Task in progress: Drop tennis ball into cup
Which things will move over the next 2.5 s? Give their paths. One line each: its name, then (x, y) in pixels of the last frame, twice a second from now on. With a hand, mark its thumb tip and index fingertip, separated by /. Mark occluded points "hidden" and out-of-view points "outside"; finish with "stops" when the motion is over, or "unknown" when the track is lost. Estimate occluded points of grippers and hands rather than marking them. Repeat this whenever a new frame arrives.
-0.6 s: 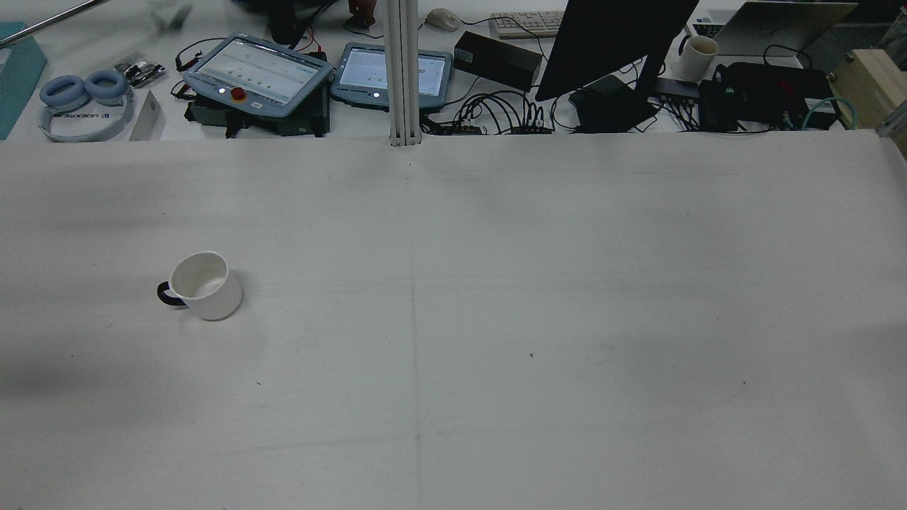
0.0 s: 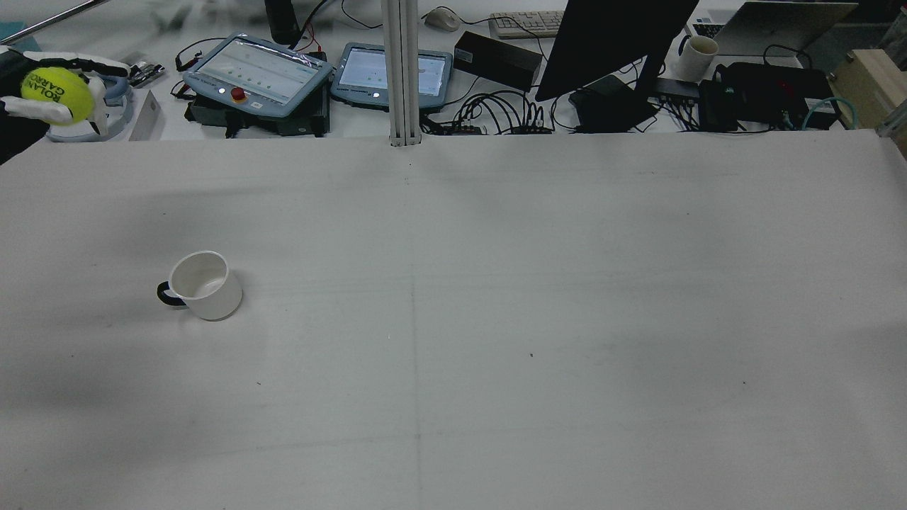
yellow tennis ball: (57, 96) (138, 166) (162, 201) (170, 223) (177, 244) (183, 261)
robot hand: (69, 115)/(136, 69) (149, 188)/(201, 137) (174, 223)/(222, 167) (172, 231)/(212, 170) (170, 240)/(203, 172) (169, 246)/(196, 174)

